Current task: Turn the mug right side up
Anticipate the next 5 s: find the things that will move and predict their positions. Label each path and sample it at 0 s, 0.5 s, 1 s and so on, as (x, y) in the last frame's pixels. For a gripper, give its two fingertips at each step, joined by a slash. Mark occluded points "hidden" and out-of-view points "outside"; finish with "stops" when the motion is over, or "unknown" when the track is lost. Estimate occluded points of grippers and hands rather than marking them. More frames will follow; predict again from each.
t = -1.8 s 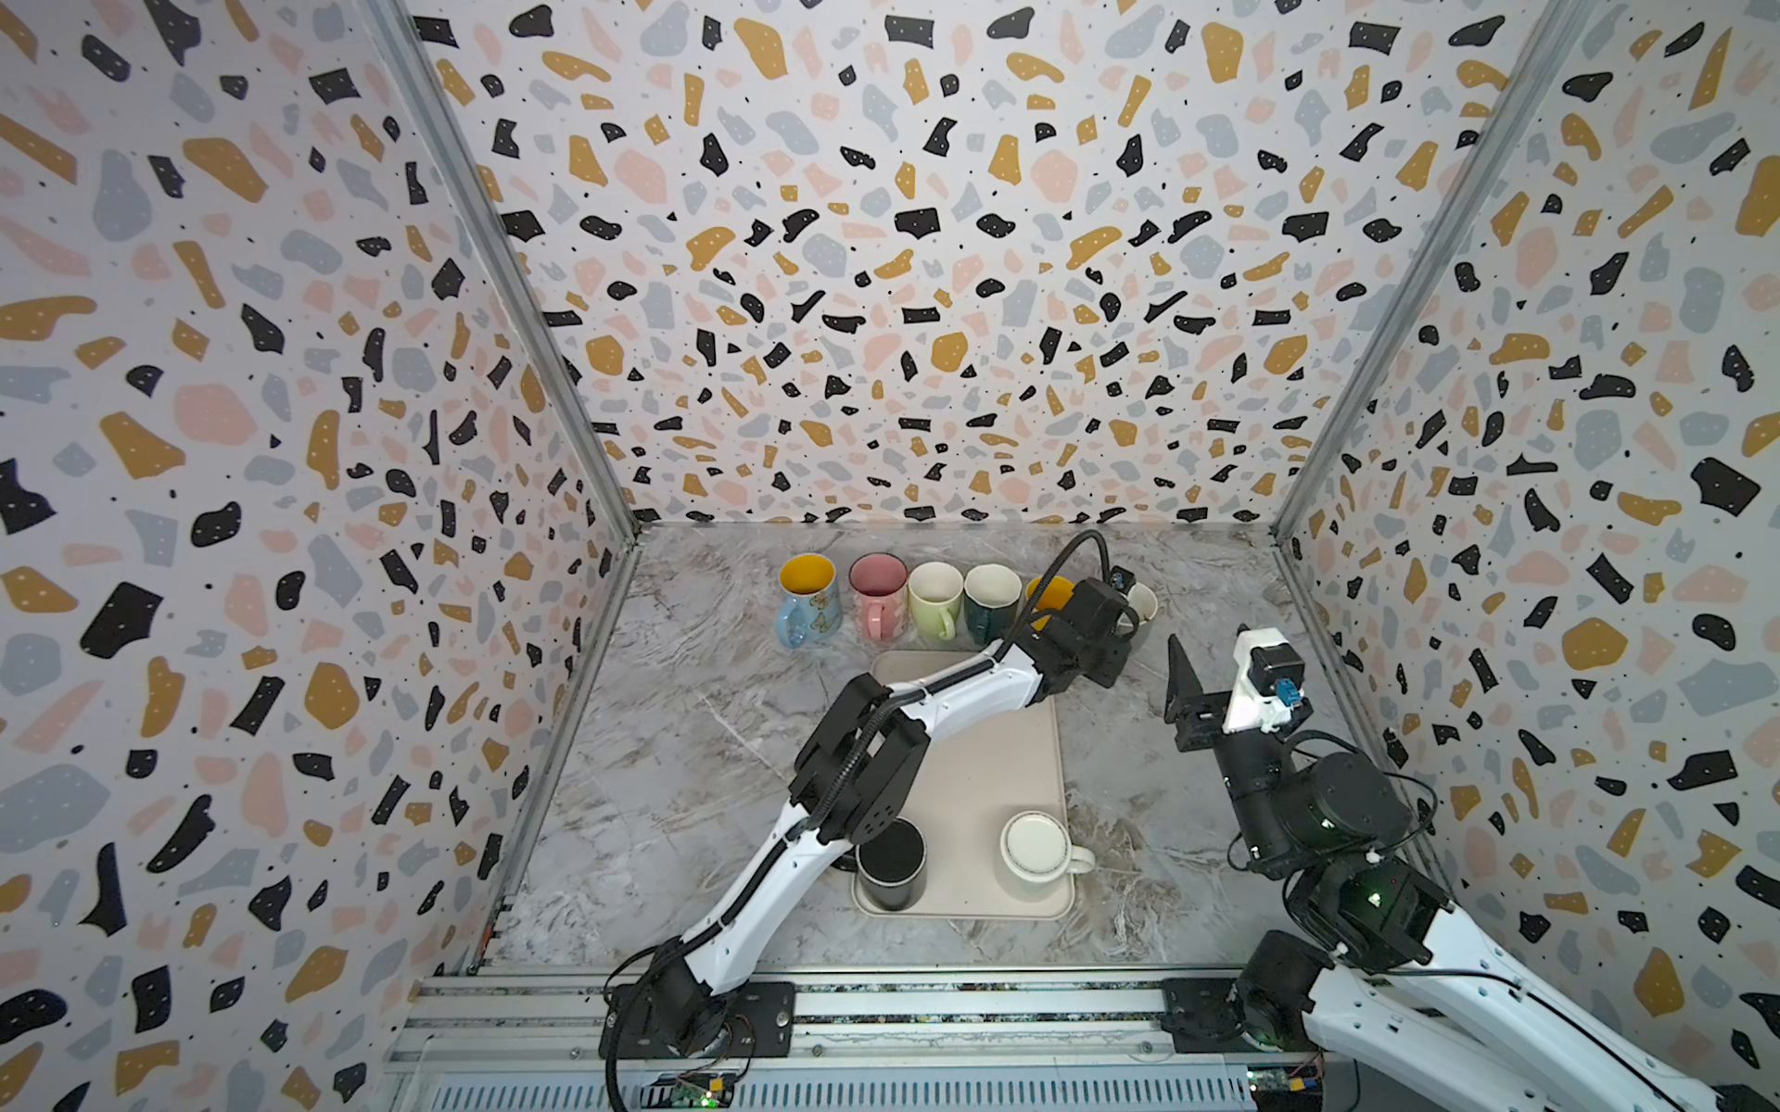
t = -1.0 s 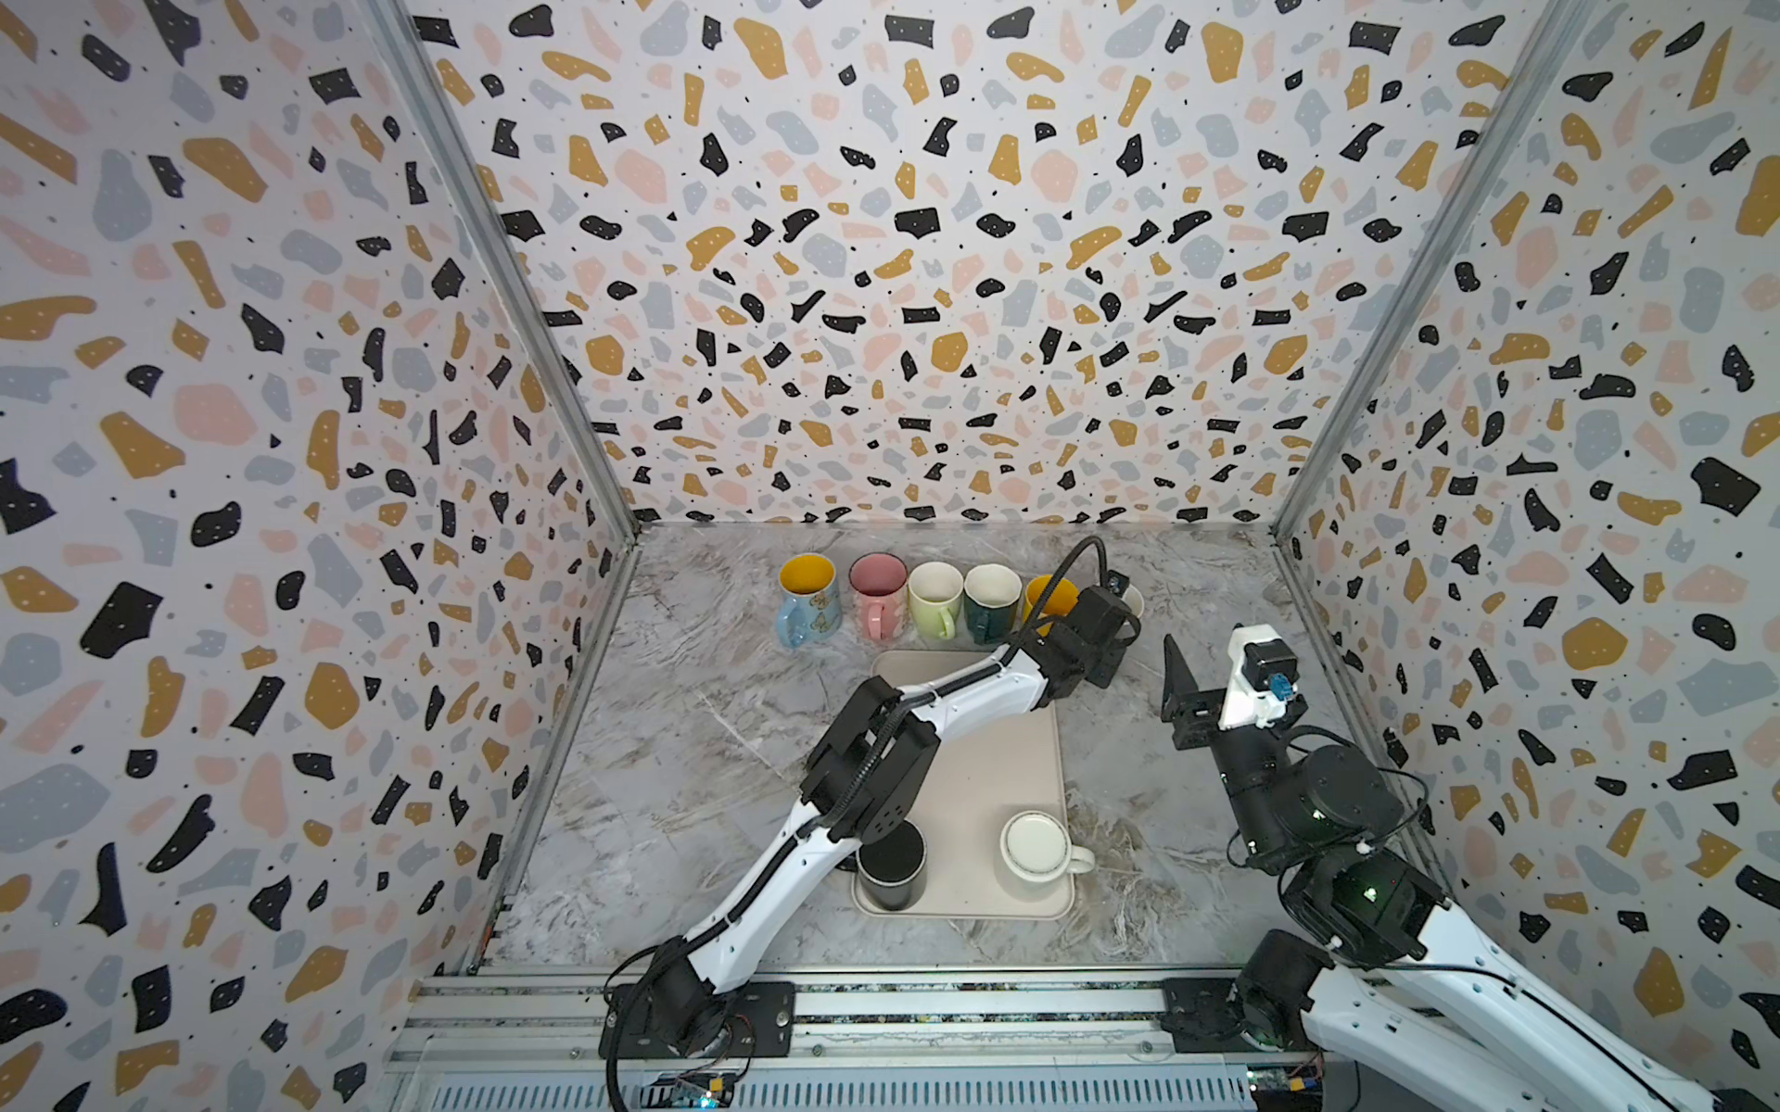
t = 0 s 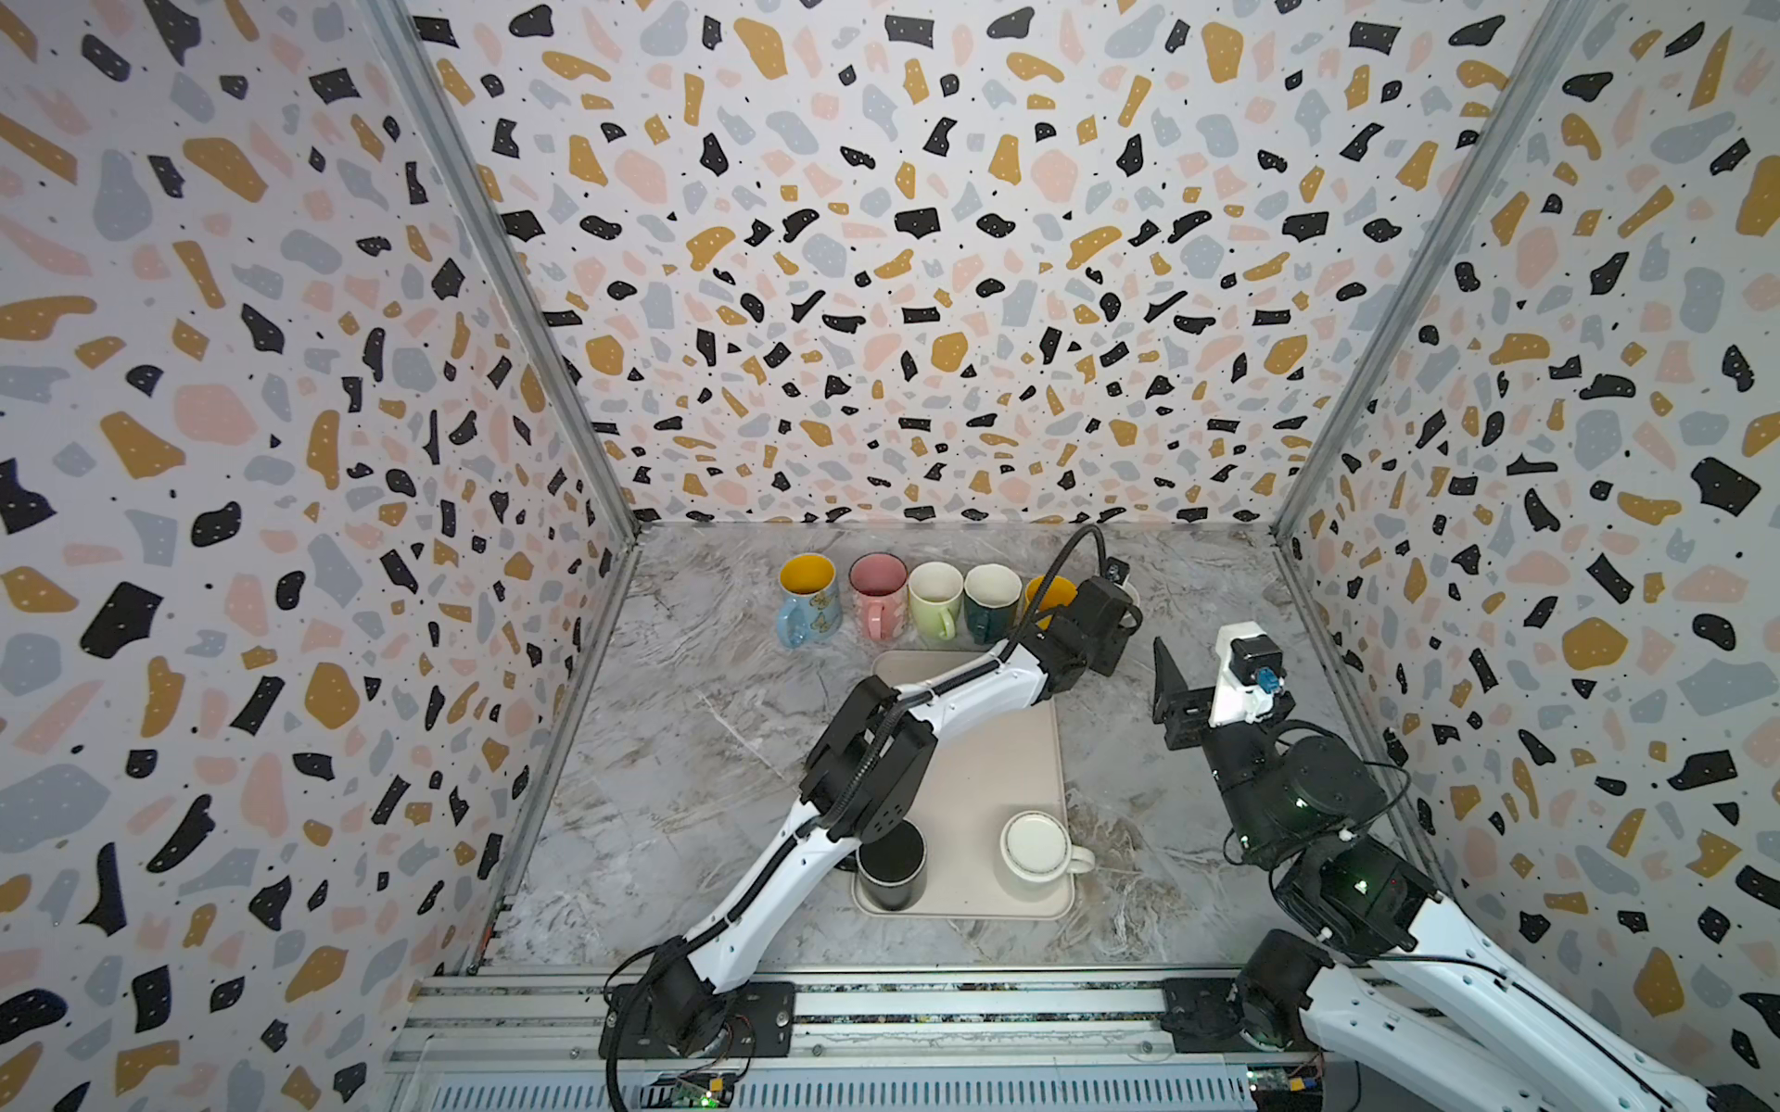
robot's left gripper: (1093, 622)/(1115, 631) (1087, 625)/(1111, 636) (1084, 629)/(1108, 641) (1085, 614)/(1111, 628) (963, 624)/(1000, 642) (832, 698)/(872, 688) (829, 770)/(844, 740) (842, 824)/(850, 789) (838, 845)/(846, 810) (843, 865)/(852, 830) (859, 854)/(865, 831)
robot's right gripper: (1156, 641)/(1218, 630) (1152, 644)/(1214, 634) (1146, 648)/(1206, 637) (1122, 650)/(1180, 637) (1058, 663)/(1107, 645) (1012, 690)/(1055, 668) (998, 702)/(1041, 680) stops

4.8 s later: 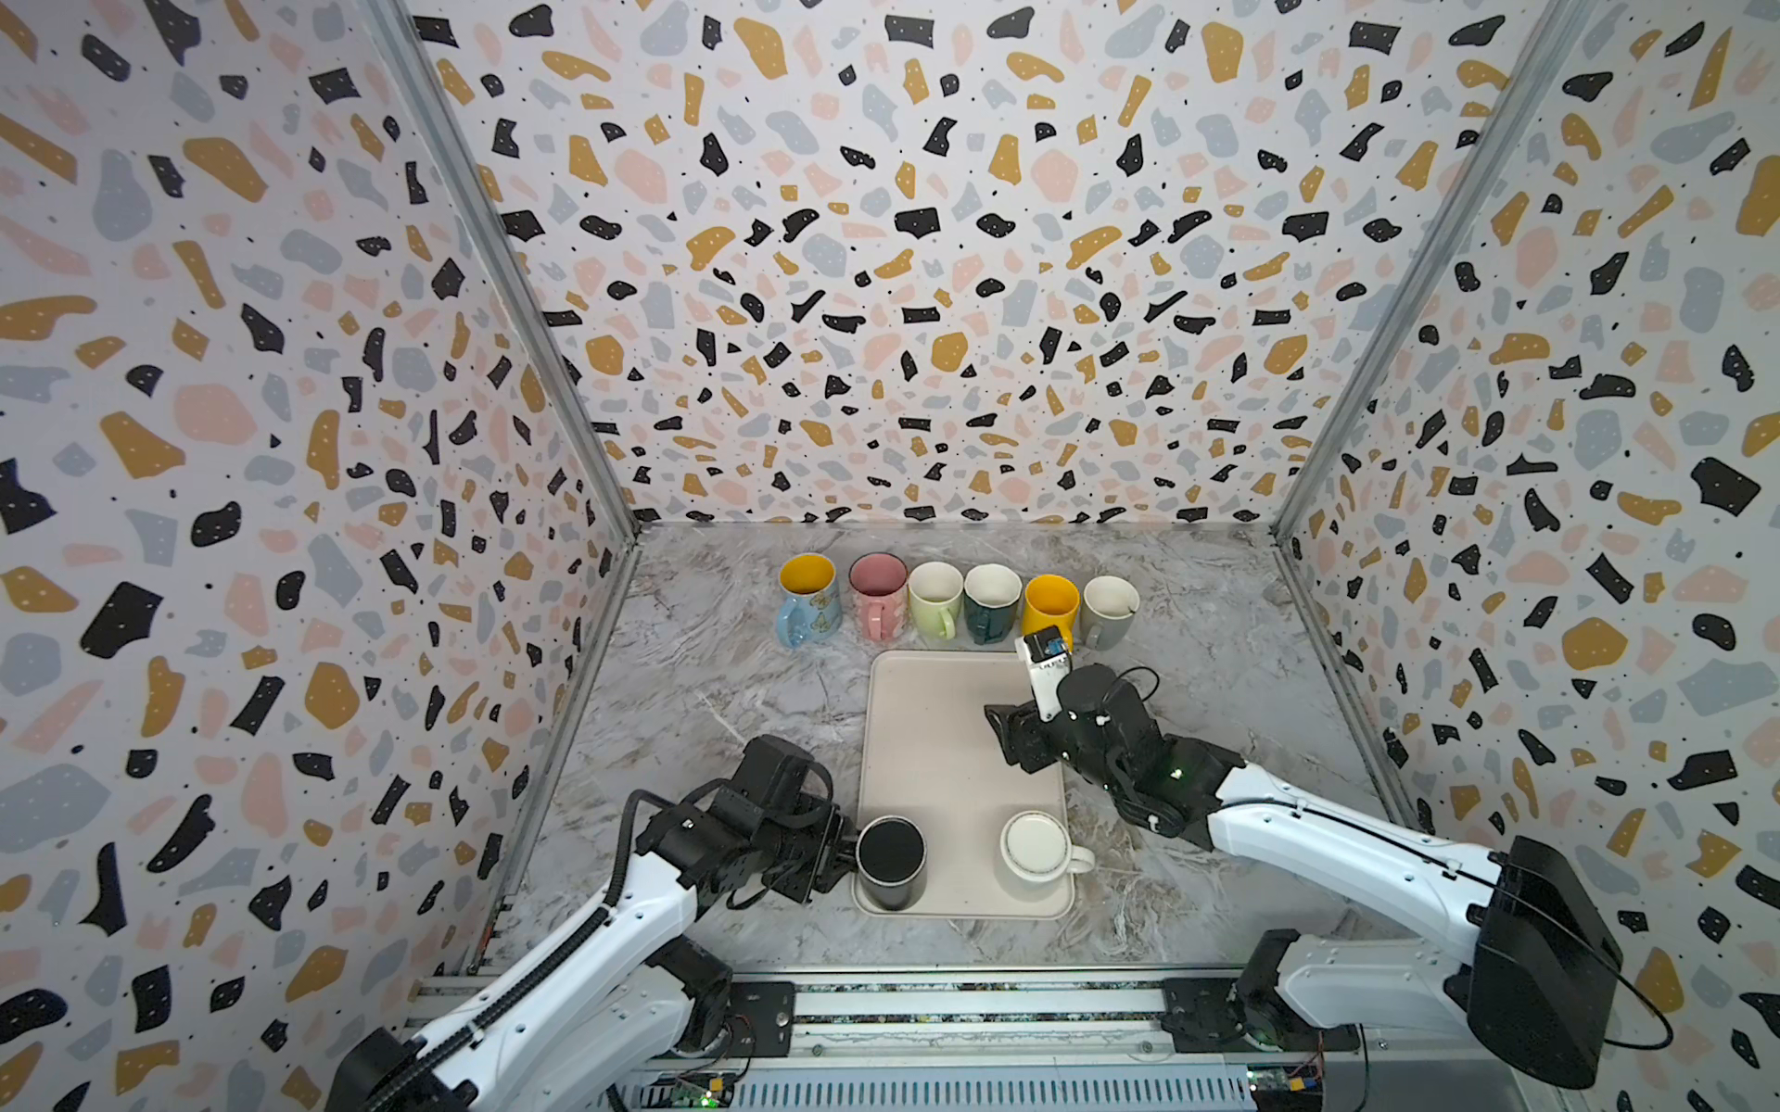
black mug: (887, 865) (890, 865) (904, 851) (904, 765) (896, 702) (904, 690) (878, 674) (869, 667) (881, 670) (901, 674) (911, 676)
robot's left gripper: (852, 860)/(860, 830) (861, 853)/(866, 835) (877, 826)/(879, 818) (881, 729)/(884, 722) (873, 683)/(879, 680) (906, 678)/(915, 680) (898, 665)/(907, 668) (895, 665)/(904, 667) (914, 676)/(921, 679) (937, 688)/(942, 692) (952, 689)/(956, 693)
robot's right gripper: (988, 709)/(1032, 691) (987, 708)/(1032, 691) (991, 710)/(1035, 692) (999, 710)/(1044, 693) (1002, 712)/(1046, 696) (1004, 698)/(1048, 678) (997, 667)/(1038, 644) (995, 620)/(1031, 597) (961, 623)/(985, 595) (959, 652)/(973, 620) (947, 674)/(958, 650)

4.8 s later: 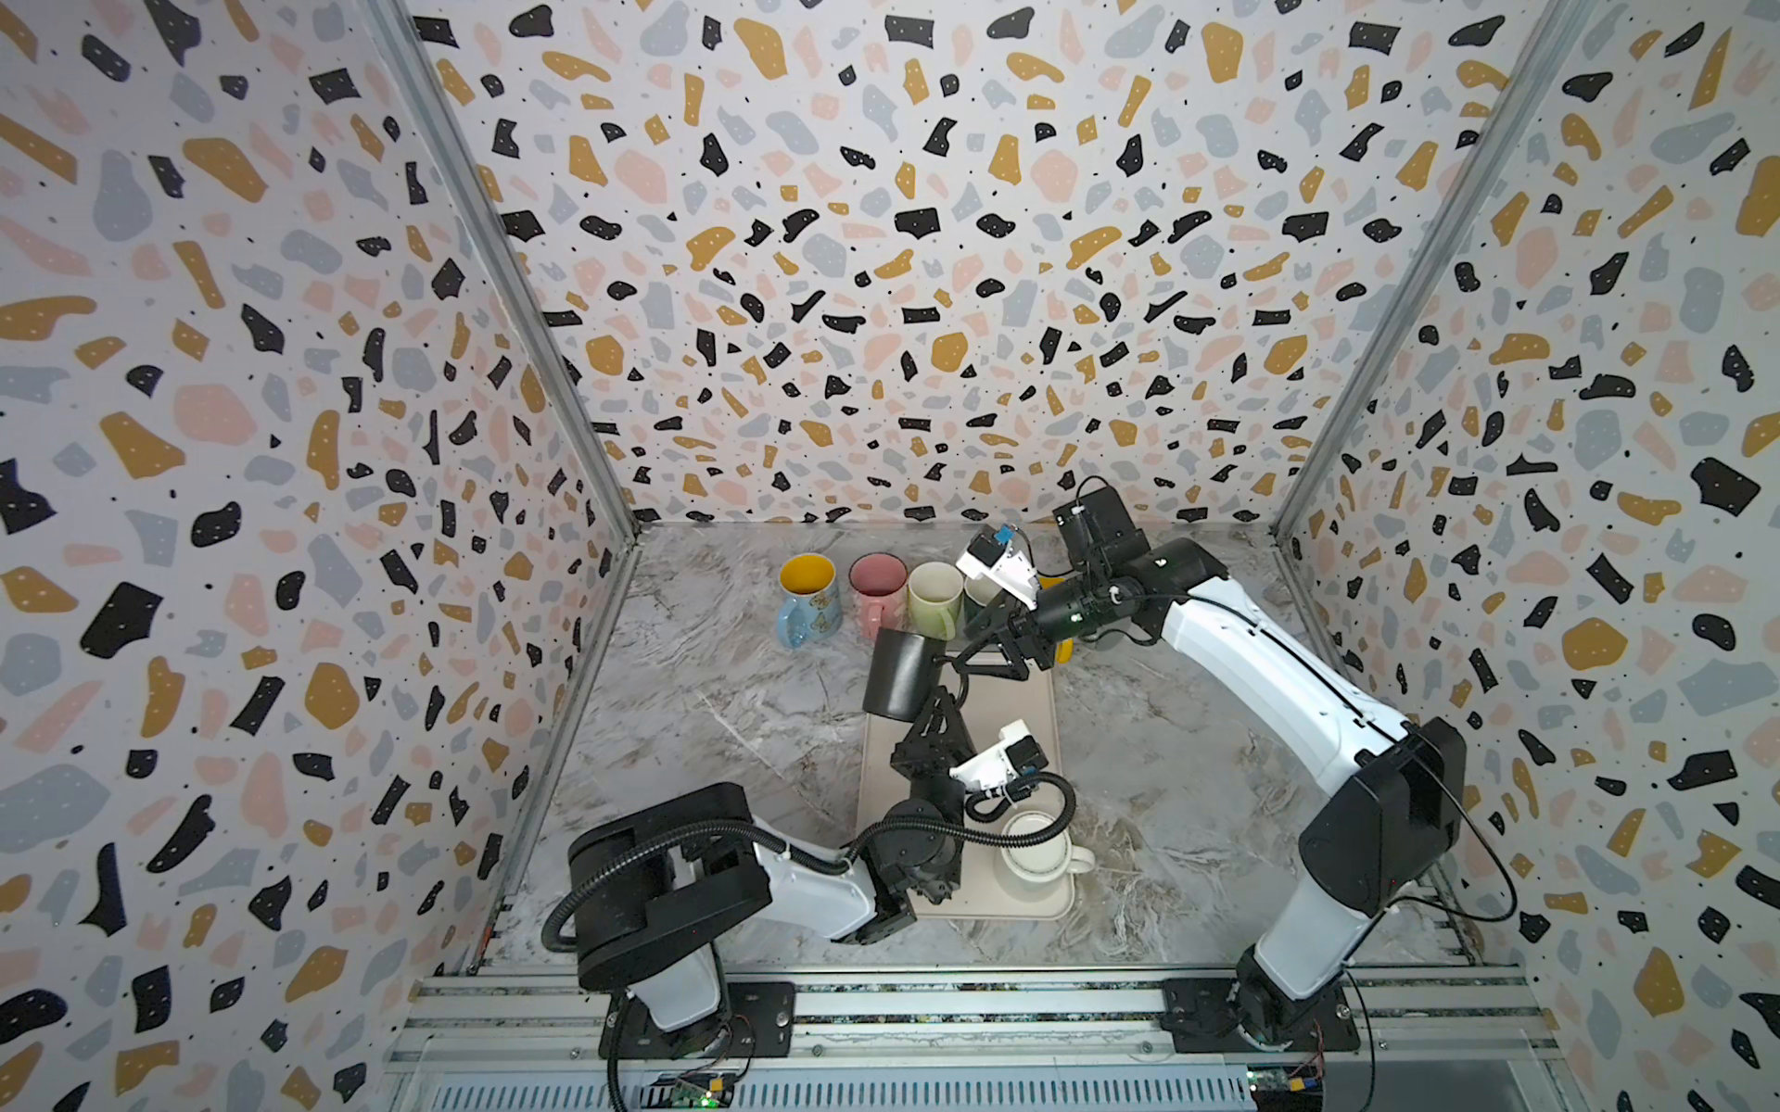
black mug: (909, 676) (915, 676) (912, 681) (909, 698) (911, 693) (912, 688) (932, 656) (973, 628) (1035, 628) (1112, 645) (1143, 689)
robot's left gripper: (945, 690)/(950, 694) (955, 692)/(958, 696) (955, 695)/(958, 699) (960, 703)/(963, 708) (956, 701)/(959, 705) (955, 692)/(960, 700) (956, 688)/(962, 697) (947, 676)/(957, 686) (872, 601)/(904, 606) (839, 568)/(875, 570) (868, 584)/(899, 583)
robot's right gripper: (952, 668)/(963, 638) (946, 679)/(954, 664) (943, 684)/(948, 675) (941, 688)/(943, 684) (940, 687)/(943, 683) (947, 674)/(950, 671) (966, 652)/(968, 651) (1002, 625)/(1006, 625) (1059, 627)/(1066, 626) (1126, 649)/(1137, 647) (1153, 693)/(1165, 691)

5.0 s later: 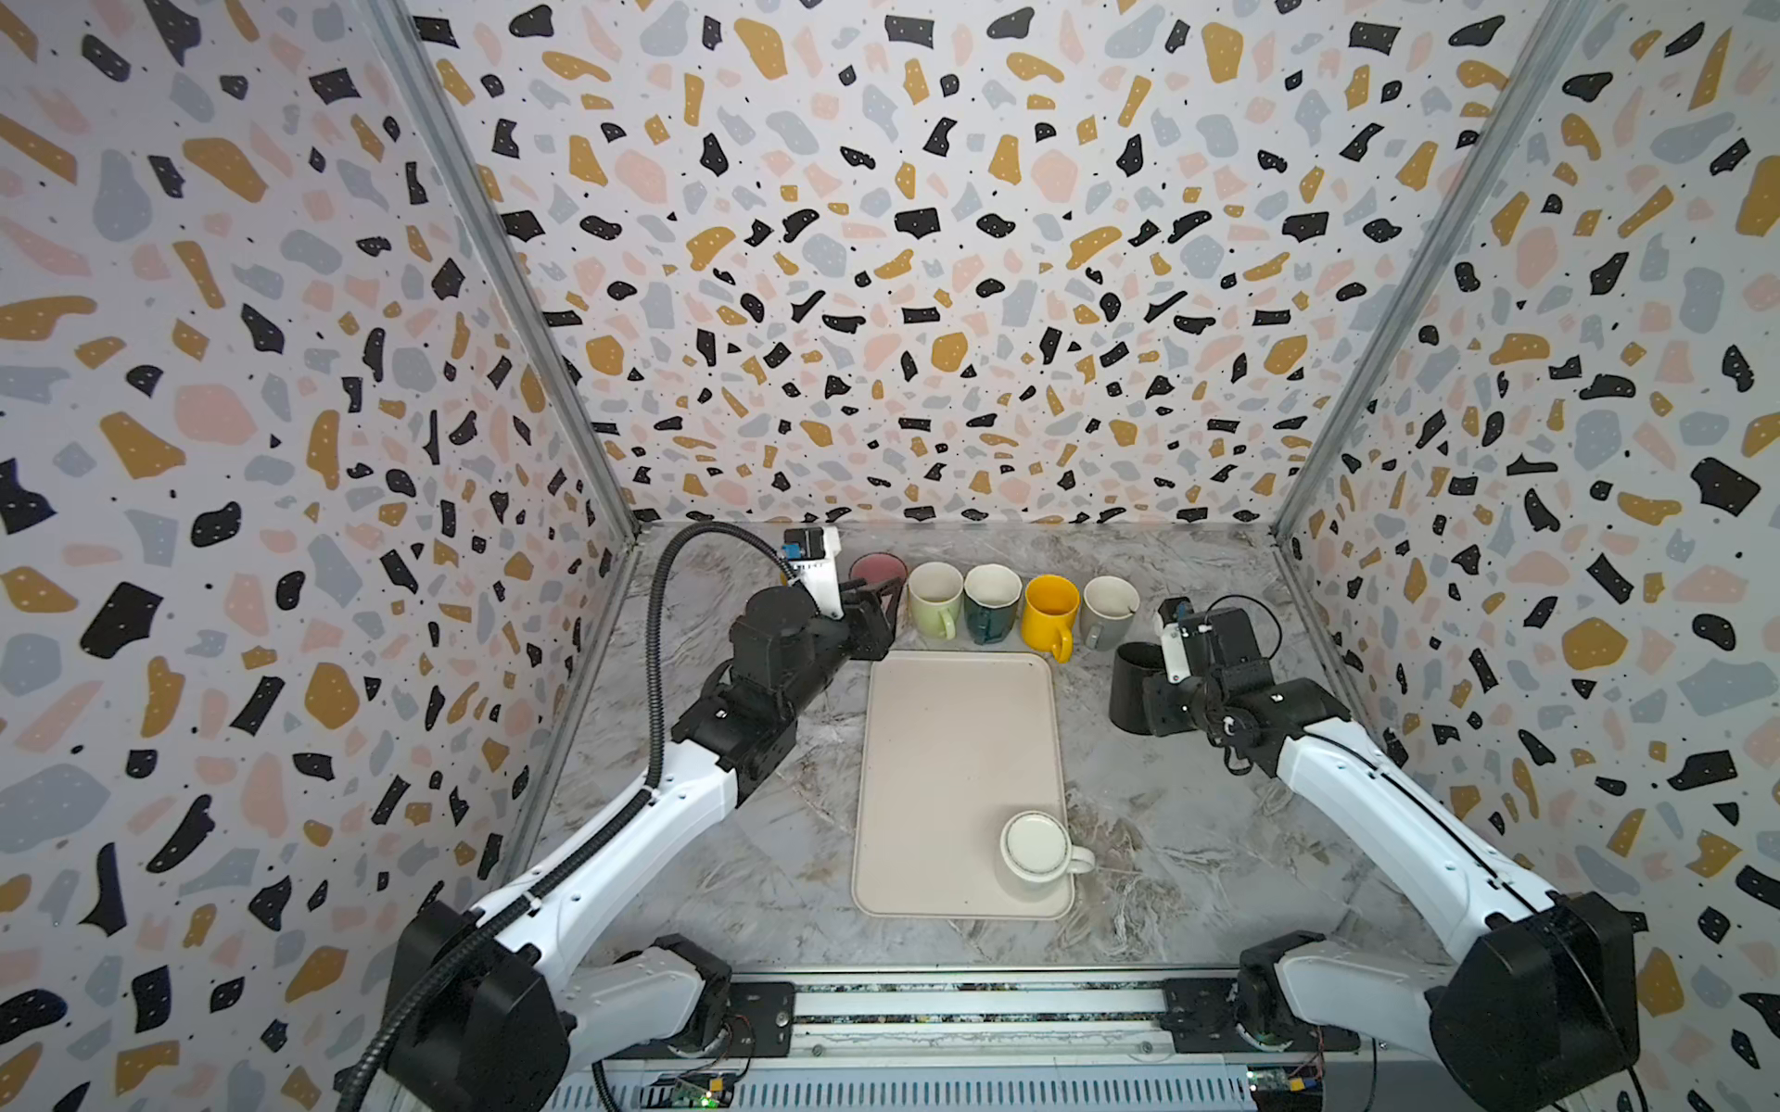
black mug: (1143, 689) (1134, 690) (1125, 691) (1115, 692) stops
robot's left gripper: (869, 584)/(899, 584) (879, 586)/(908, 585) (878, 585)/(907, 585) (878, 586)/(908, 585) (878, 586)/(908, 585) (880, 587)/(910, 587) (880, 588)/(910, 587) (879, 589)/(909, 589) (857, 600)/(890, 599) (832, 610)/(869, 609) (816, 624)/(855, 622)
robot's right gripper: (1153, 693)/(1165, 692) (1148, 689)/(1159, 688) (1143, 700)/(1154, 700) (1127, 703)/(1138, 701) (1121, 703)/(1131, 702) (1116, 705)/(1127, 704) (1113, 716)/(1126, 714) (1109, 720)/(1134, 717) (1066, 706)/(1092, 705) (1073, 782)/(1094, 795) (1086, 852)/(1103, 877)

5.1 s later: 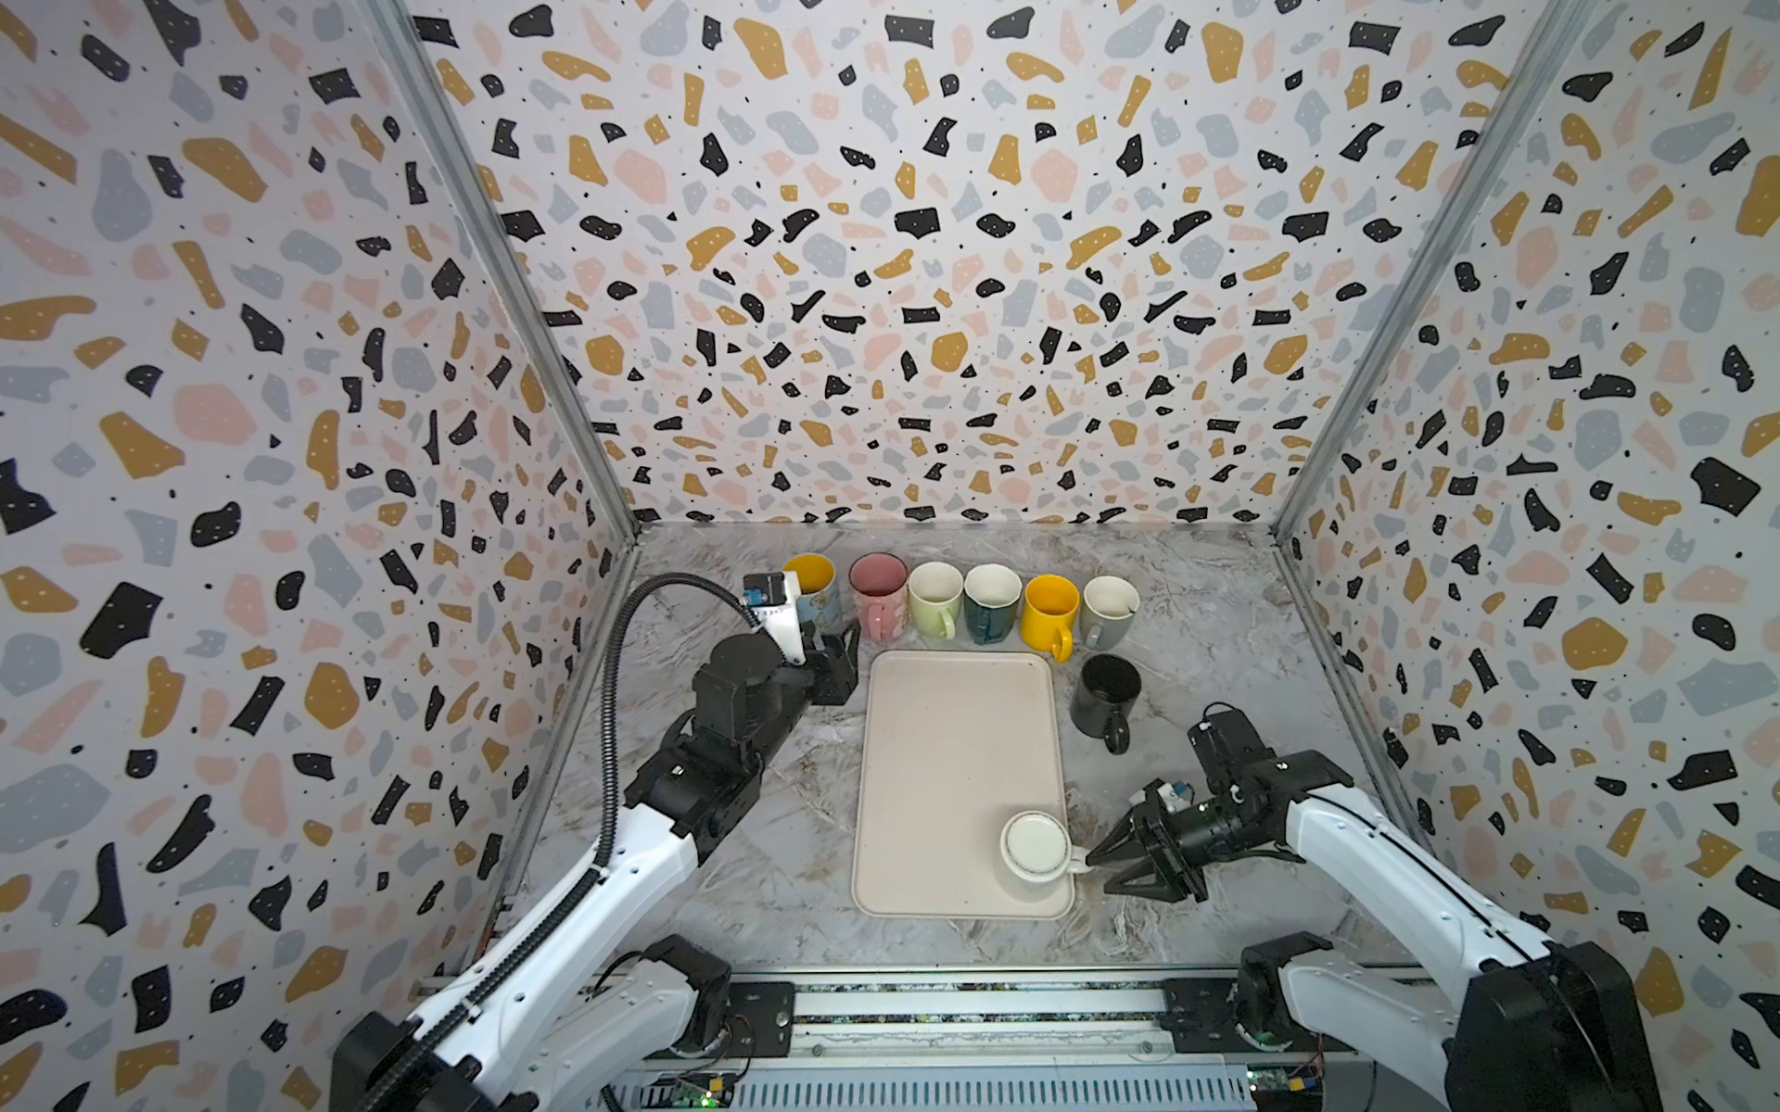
robot's left gripper: (815, 625)/(854, 623) (815, 630)/(855, 628) (816, 631)/(855, 629) (817, 632)/(856, 629) (819, 634)/(858, 632) (818, 634)/(857, 632) (817, 634)/(856, 632) (817, 634)/(856, 631) (821, 625)/(860, 622) (833, 605)/(871, 604) (841, 571)/(882, 576)
robot's right gripper: (1087, 864)/(1103, 890) (1081, 853)/(1096, 889) (1082, 849)/(1094, 886) (1081, 841)/(1090, 877) (1073, 840)/(1081, 874) (1059, 830)/(1066, 858) (1053, 834)/(1056, 845) (1059, 821)/(1062, 831) (1043, 784)/(1047, 790) (999, 766)/(1006, 765) (978, 747)/(986, 740)

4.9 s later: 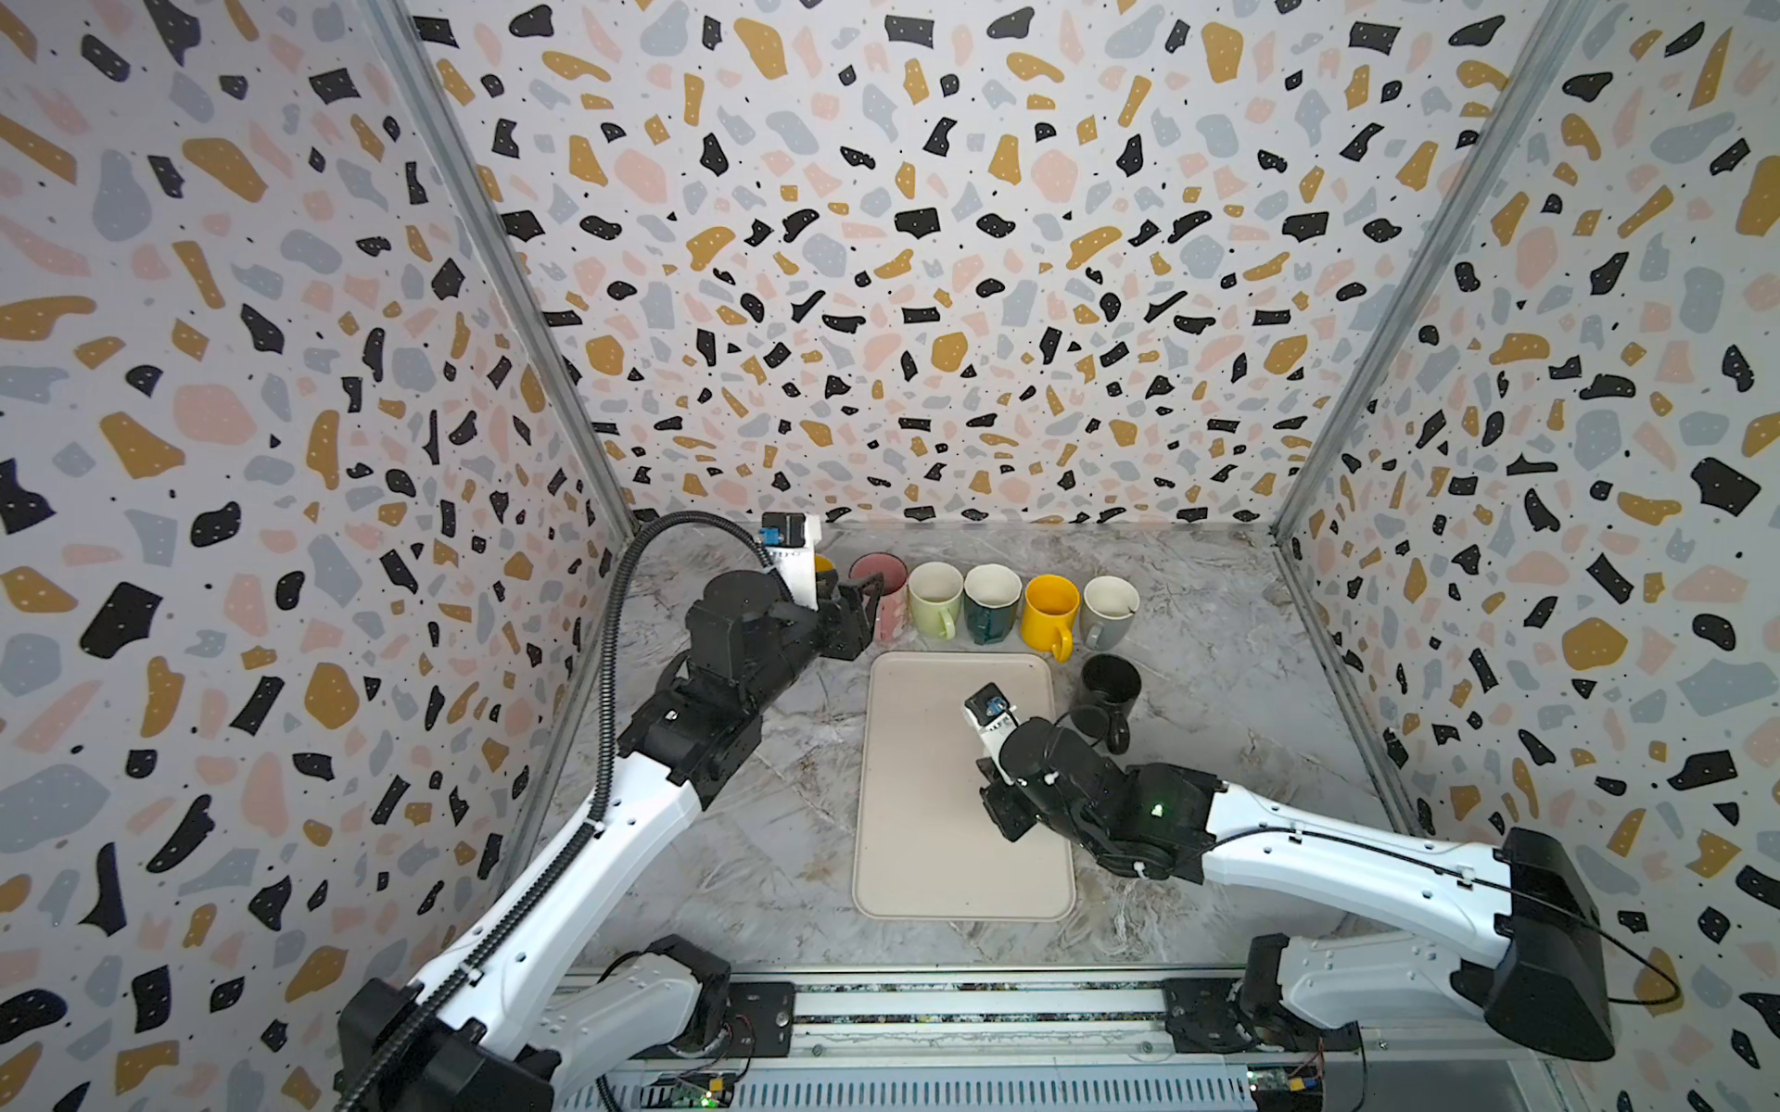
white mug with red interior: hidden (1018, 692) (1014, 677) (999, 672) (1001, 670) (1001, 669) (1001, 668) (992, 654) (946, 646) (893, 637) hidden
robot's left gripper: (840, 576)/(880, 580) (861, 559)/(901, 573) (917, 627)/(949, 652) (941, 656)/(969, 685) (944, 665)/(971, 693) (954, 676)/(972, 696) (964, 687)/(968, 693) (961, 675)/(967, 680) (920, 674)/(926, 677) (857, 666)/(864, 667) (826, 686)/(834, 687)
robot's right gripper: (981, 762)/(988, 755) (971, 725)/(976, 717) (967, 702)/(973, 695) (953, 697)/(957, 691) (950, 697)/(955, 691) (950, 697)/(955, 691) (949, 699)/(954, 693) (947, 707)/(960, 690) (969, 686)/(999, 665) (1019, 674)/(1071, 652) (1061, 671)/(1119, 653)

